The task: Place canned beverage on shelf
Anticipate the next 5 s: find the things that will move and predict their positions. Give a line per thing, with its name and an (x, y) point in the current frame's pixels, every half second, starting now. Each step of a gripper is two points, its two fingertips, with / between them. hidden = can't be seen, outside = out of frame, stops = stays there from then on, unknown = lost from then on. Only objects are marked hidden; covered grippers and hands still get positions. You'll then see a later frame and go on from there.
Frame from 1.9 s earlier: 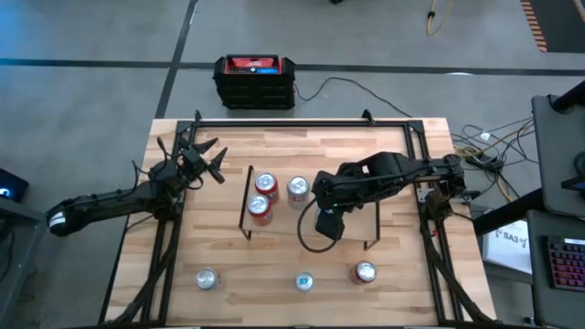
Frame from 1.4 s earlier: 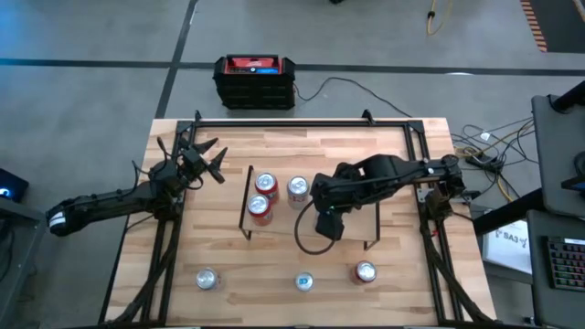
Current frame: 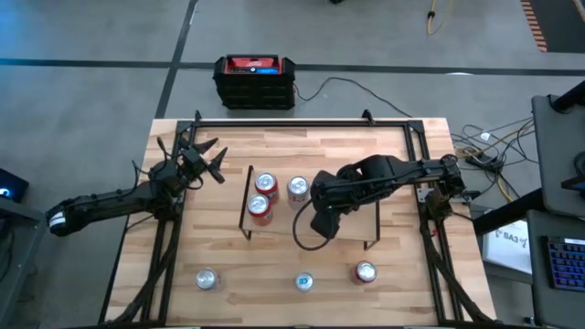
robot's right gripper: (320, 216)/(329, 202) (318, 213)/(330, 202) (320, 218)/(330, 205) (320, 216)/(327, 201) (317, 207)/(328, 197) (316, 203)/(329, 196) (315, 203)/(330, 197) (315, 202)/(330, 193) (316, 206)/(330, 197) stops

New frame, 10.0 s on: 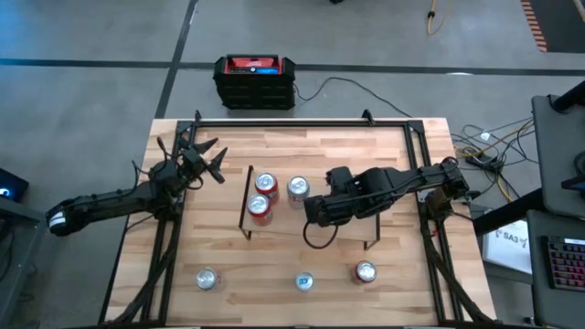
robot's right gripper: (316, 206)/(338, 200) (318, 216)/(336, 197) (329, 223)/(339, 199) (329, 217)/(338, 192) (325, 216)/(332, 190) (322, 213)/(330, 188) (324, 209)/(330, 193) (323, 205)/(335, 192) (322, 204)/(335, 192) (320, 198)/(336, 190) (322, 199)/(338, 192)

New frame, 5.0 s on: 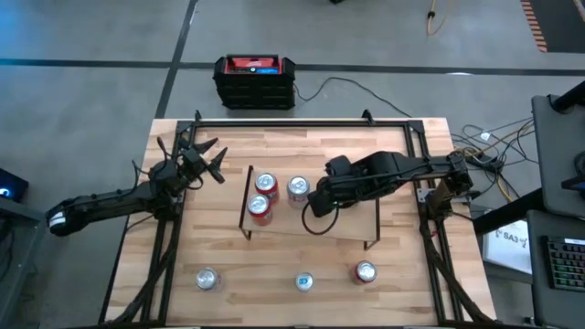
robot's right gripper: (322, 199)/(338, 192) (324, 200)/(340, 193) (321, 203)/(343, 192) (322, 207)/(342, 190) (323, 212)/(338, 188) (325, 210)/(337, 185) (326, 212)/(337, 186) (328, 213)/(336, 191) (329, 210)/(335, 195) (325, 203)/(336, 188) (323, 198)/(337, 186)

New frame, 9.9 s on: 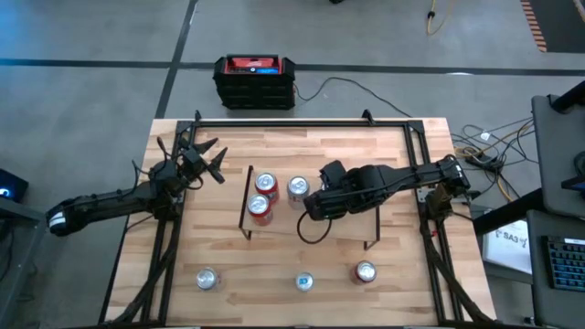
robot's right gripper: (319, 196)/(334, 188) (317, 199)/(335, 186) (317, 202)/(339, 189) (326, 224)/(348, 209) (351, 271)/(375, 259) (369, 300)/(394, 294) (367, 301)/(391, 295) (364, 293)/(387, 283) (359, 285)/(383, 275) (358, 273)/(382, 264) (354, 275)/(378, 266)

